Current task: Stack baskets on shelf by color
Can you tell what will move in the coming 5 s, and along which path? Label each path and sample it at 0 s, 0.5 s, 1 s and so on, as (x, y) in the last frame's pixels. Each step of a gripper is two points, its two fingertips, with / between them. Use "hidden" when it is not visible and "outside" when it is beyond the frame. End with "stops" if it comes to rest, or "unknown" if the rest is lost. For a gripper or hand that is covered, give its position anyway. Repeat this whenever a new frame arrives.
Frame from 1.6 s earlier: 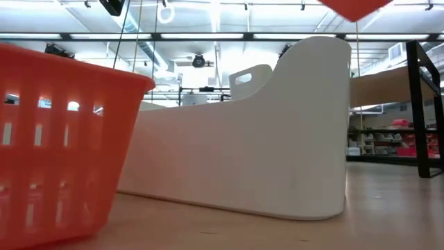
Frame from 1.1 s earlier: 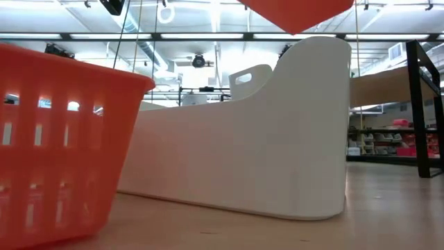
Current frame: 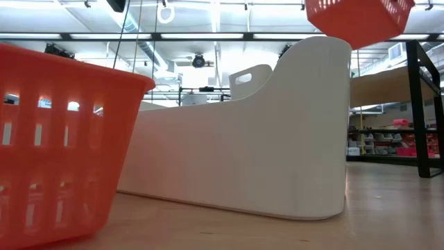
red slotted basket: (361, 11) (361, 26) (362, 39) (370, 40) (382, 61) (382, 56) (384, 51) (384, 49) (382, 43) stops
robot's right gripper: outside/(395, 0) (393, 39)/(392, 39) (397, 37)/(396, 37) (405, 35)/(405, 35) (422, 60)/(421, 60) (427, 56)/(426, 56) (426, 53)/(425, 53) (429, 53)/(422, 54) (424, 35)/(417, 37) (424, 36)/(417, 38) (426, 36)/(413, 39)

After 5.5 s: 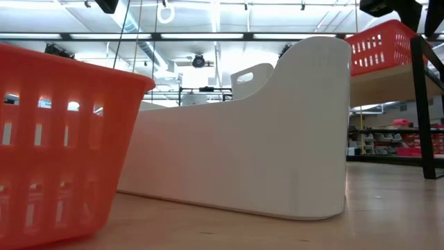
robot's left gripper: outside outside outside outside outside outside outside outside (149, 4)/outside (141, 22)/(138, 10) (112, 46)/(103, 37)
robot's right gripper: (431, 36)/(413, 41) (435, 52)/(417, 56) (431, 51)/(415, 55) (423, 46)/(410, 50) (416, 6)/(404, 14) (359, 21)/(348, 29) (338, 39)/(331, 44) (351, 42)/(344, 46) (290, 18)/(288, 23) (260, 40)/(257, 45) (251, 44)/(247, 49)

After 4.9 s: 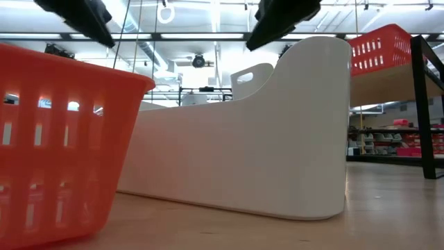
green slotted basket: hidden hidden hidden hidden hidden hidden hidden (142, 10) (193, 12) (245, 13) (275, 15)
robot's left gripper: (115, 45)/(106, 37) (62, 22)/(42, 8) outside outside outside outside outside (108, 1)/(107, 1) (208, 14)/(208, 14) (246, 27)/(246, 27) (265, 41)/(264, 41)
robot's right gripper: (252, 42)/(248, 47) (253, 67)/(248, 71) (264, 51)/(256, 58) (279, 25)/(269, 36) (298, 1)/(283, 17) outside/(284, 15) outside/(301, 14) outside/(417, 53) outside outside outside/(432, 56)

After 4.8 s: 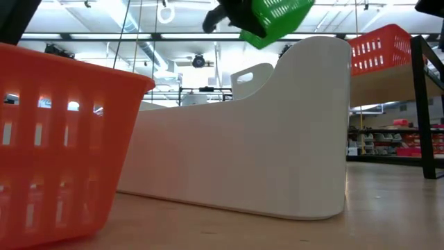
green slotted basket: (275, 14) (275, 17) (275, 19) (273, 22) (275, 21) (279, 17) (287, 10) (317, 38) (321, 49) (318, 56) (315, 55)
robot's left gripper: (265, 35)/(265, 35) (259, 43)/(259, 43) (255, 40)/(255, 40) (253, 42)/(253, 42) (255, 41)/(255, 41) (259, 36)/(254, 39) outside outside outside outside outside
robot's right gripper: outside outside outside outside outside outside outside (350, 22)/(350, 22) (344, 22)/(344, 22) (345, 27)/(345, 28) (342, 39)/(342, 39)

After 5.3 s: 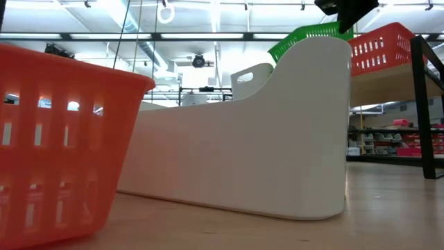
green slotted basket: (312, 53) (311, 64) (311, 73) (310, 73) (310, 73) (310, 73) (310, 73) (310, 73) (310, 73) hidden hidden
robot's left gripper: outside outside outside outside outside (228, 11)/(221, 7) (263, 32)/(259, 34) (272, 48)/(268, 50) (279, 44)/(276, 47) (289, 68)/(288, 72) (297, 58)/(296, 63)
robot's right gripper: (341, 31)/(340, 31) (339, 40)/(339, 40) (341, 47)/(337, 48) (339, 47)/(338, 48) (336, 39)/(333, 40) (340, 18)/(337, 21) outside outside outside outside outside

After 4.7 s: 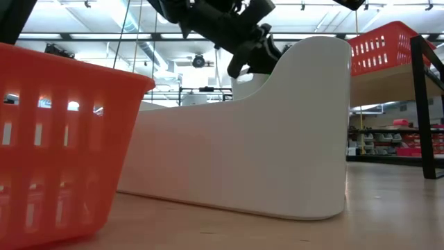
white plastic bin: (97, 142) (97, 142) (97, 142) (97, 142) (97, 142) (97, 142) (97, 142) (97, 142) (97, 142) (116, 116) (136, 89)
white plastic bin: (239, 144) (239, 144) (239, 144) (239, 144) (239, 144) (239, 144) (239, 144) (239, 144) (239, 144) (246, 144) (252, 143)
robot's left gripper: (293, 65)/(291, 70) (300, 53)/(299, 57) (288, 52)/(287, 57) (225, 60)/(221, 61) (151, 62)/(149, 60) (122, 69)/(117, 67) (111, 56)/(101, 50) (60, 71)/(37, 68) (43, 106)/(5, 105) (54, 127)/(16, 130) (45, 129)/(43, 129)

